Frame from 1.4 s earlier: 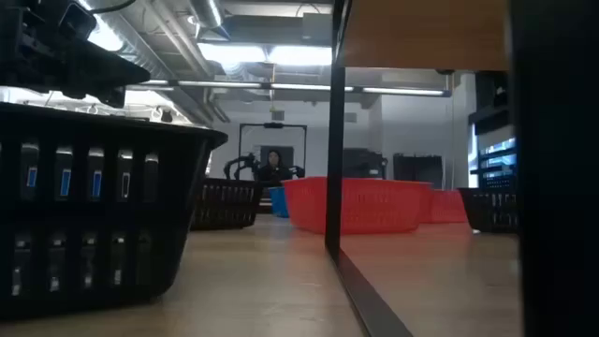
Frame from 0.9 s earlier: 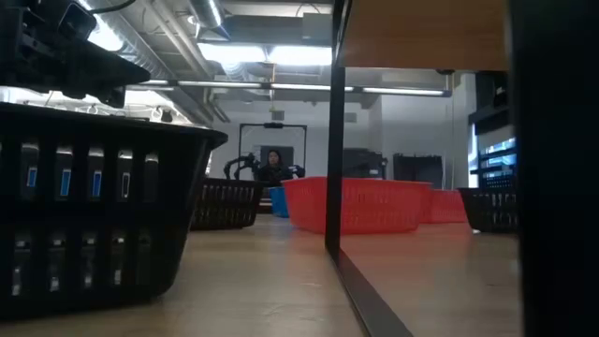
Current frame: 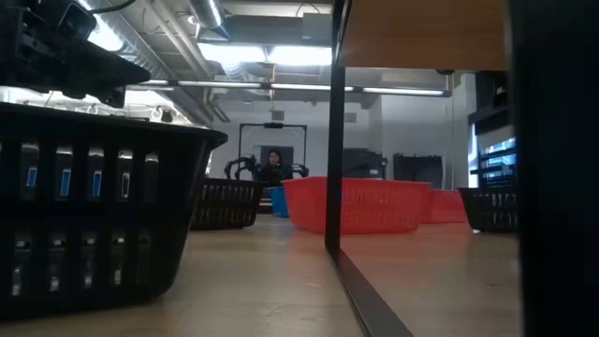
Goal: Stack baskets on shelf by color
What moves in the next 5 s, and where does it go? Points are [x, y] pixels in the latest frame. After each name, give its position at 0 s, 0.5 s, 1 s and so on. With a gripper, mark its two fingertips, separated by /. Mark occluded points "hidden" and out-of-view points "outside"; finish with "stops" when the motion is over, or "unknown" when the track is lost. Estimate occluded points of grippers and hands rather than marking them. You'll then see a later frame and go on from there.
robot's left gripper: [151, 76]/[151, 76] [146, 34]/[146, 34] [145, 45]/[145, 45] [110, 65]/[110, 65] [142, 59]/[142, 59] [175, 17]/[175, 17] [197, 19]/[197, 19] [198, 59]/[198, 59] [194, 60]/[196, 54] [202, 75]/[202, 67] [206, 138]/[203, 133]
robot's right gripper: [477, 66]/[476, 66] [477, 66]/[476, 66] [477, 66]/[476, 66] [477, 64]/[476, 64] [478, 63]/[477, 64] [496, 17]/[495, 18] [471, 25]/[471, 25] [455, 36]/[454, 36] [454, 36]/[454, 37] [454, 36]/[454, 37] [458, 31]/[458, 31]

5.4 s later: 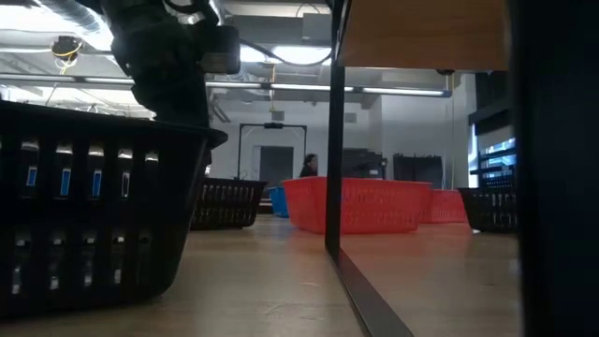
black plastic basket: [215, 204] [217, 204] [219, 204] [214, 204] [211, 203] [218, 203] [243, 94] hidden hidden hidden hidden
robot's left gripper: [213, 163]/[212, 160] [218, 172]/[219, 170] [221, 177]/[221, 177] [215, 179]/[216, 180] [206, 202]/[207, 204] [201, 212]/[201, 212] [242, 81]/[242, 81] outside outside outside outside
robot's right gripper: [462, 28]/[461, 28] [462, 28]/[461, 29] [462, 28]/[461, 29] [462, 28]/[461, 29] [462, 28]/[461, 28] [462, 28]/[461, 28] [460, 27]/[460, 27] [460, 26]/[460, 27] [451, 33]/[451, 33] outside outside

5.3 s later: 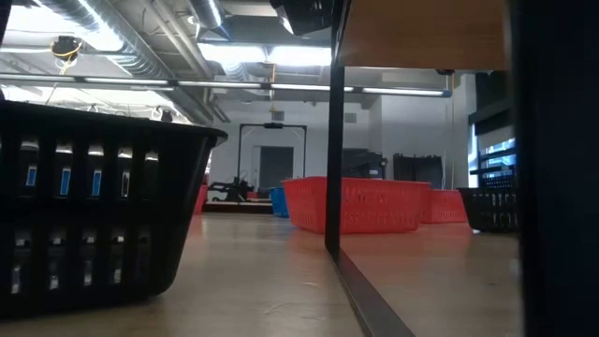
black plastic basket: [320, 4] [347, 3] [354, 7] [354, 11] [346, 11] [341, 11] [341, 11] [344, 12] [351, 13] stops
robot's left gripper: [312, 18]/[313, 18] outside [344, 6]/[344, 6] [336, 31]/[336, 31] [313, 26]/[313, 26] [308, 25]/[308, 25] [312, 28]/[312, 28] [317, 25]/[317, 25] [327, 27]/[327, 27] [329, 25]/[329, 27] [342, 28]/[342, 30]
robot's right gripper: outside outside outside outside outside outside outside/[362, 3] [356, 1]/[359, 9] [357, 4]/[357, 5] stops

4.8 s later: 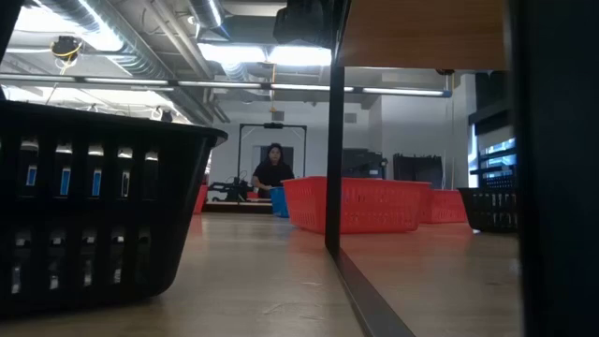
black plastic basket: [354, 13] [354, 13] [354, 13] [352, 13] [350, 13] [352, 15] [357, 16] [365, 23] hidden hidden hidden
robot's left gripper: [338, 27]/[338, 28] [341, 28]/[341, 29] [341, 28]/[341, 30] [340, 28]/[340, 29] [344, 25]/[341, 34] [355, 28]/[352, 37] [360, 27]/[357, 36] outside outside outside outside
robot's right gripper: [357, 5]/[357, 6] [357, 6]/[357, 7] [357, 7]/[357, 7] [357, 7]/[357, 7] [358, 10]/[358, 11] [358, 10]/[358, 11] [358, 10]/[358, 11] [362, 19]/[362, 19] outside outside outside

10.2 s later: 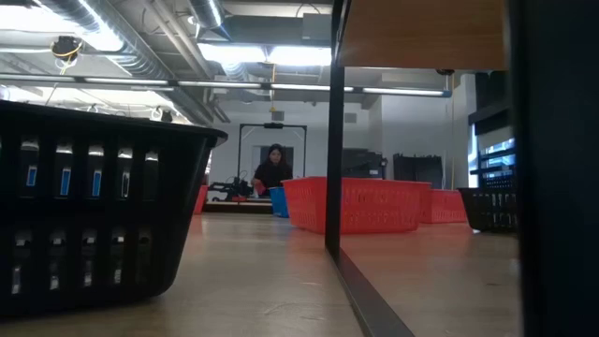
red plastic basket: [356, 205] [356, 205] [356, 205] [356, 205] [356, 205] [356, 205] [356, 205] [369, 193] [387, 201] [390, 206] [390, 206]
robot's left gripper: outside outside [281, 67]/[286, 63] [287, 143]/[293, 140] [308, 161]/[315, 159] [308, 164]/[315, 162] [309, 164]/[316, 162] [309, 184]/[315, 183] [316, 187]/[323, 185] [334, 170]/[342, 167] [344, 187]/[351, 185]

